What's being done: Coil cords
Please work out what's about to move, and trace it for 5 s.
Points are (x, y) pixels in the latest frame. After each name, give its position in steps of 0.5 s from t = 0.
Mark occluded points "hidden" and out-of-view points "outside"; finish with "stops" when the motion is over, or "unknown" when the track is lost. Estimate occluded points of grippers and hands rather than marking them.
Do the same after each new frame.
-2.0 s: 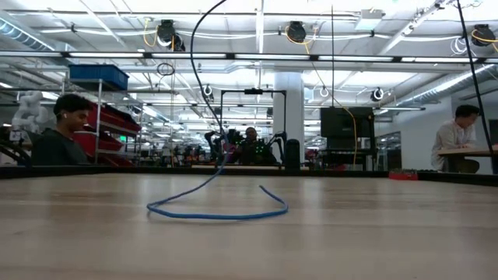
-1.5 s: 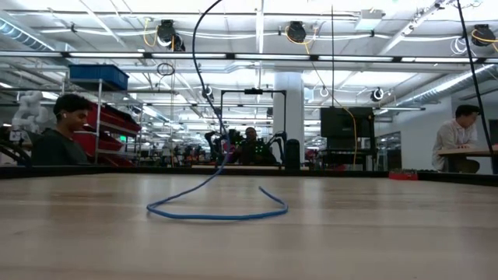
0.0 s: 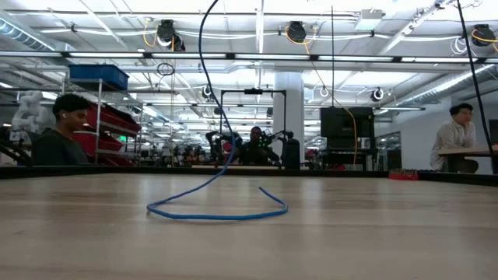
blue cable: (217, 166) (217, 166) (220, 165) (211, 163) (213, 164) (215, 165) (226, 166) (270, 141) (288, 130) stops

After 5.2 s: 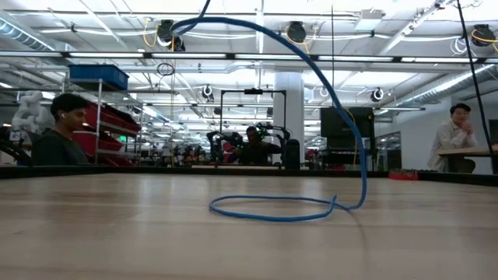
blue cable: (289, 126) (289, 126) (289, 127) (288, 132) (286, 138) (286, 138) (286, 137) (288, 135) (293, 131) (342, 206) (233, 222)

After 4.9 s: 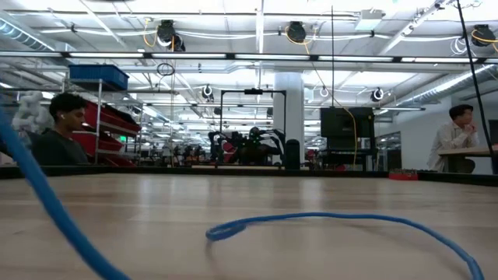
blue cable: (226, 222) (265, 222) (214, 198) (245, 199) (276, 199) (307, 200) (300, 194) (300, 194) (300, 194) (301, 194) (295, 194)

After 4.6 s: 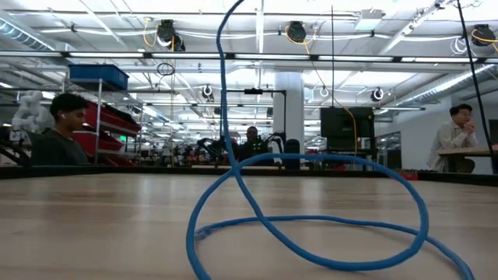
blue cable: (301, 194) (294, 194) (286, 194) (271, 201) (251, 200) (257, 212) (264, 212) stops

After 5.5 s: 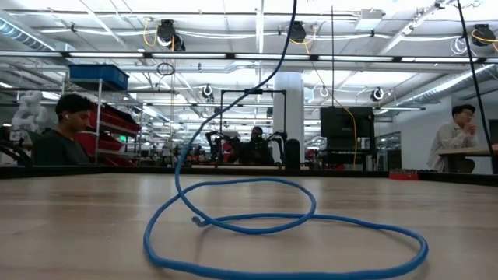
blue cable: (267, 213) (272, 205) (274, 201) (274, 212) (282, 220) (286, 217) (279, 205) stops

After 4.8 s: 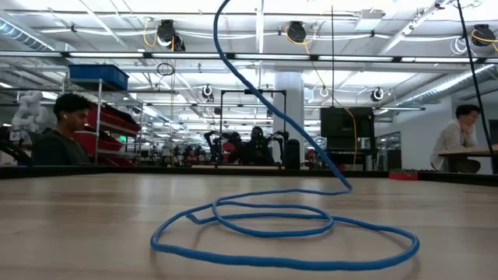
blue cable: (281, 206) (280, 205) (280, 206) (282, 213) (283, 211) (278, 211) (270, 216) (273, 215) (272, 217) (273, 216) (273, 212)

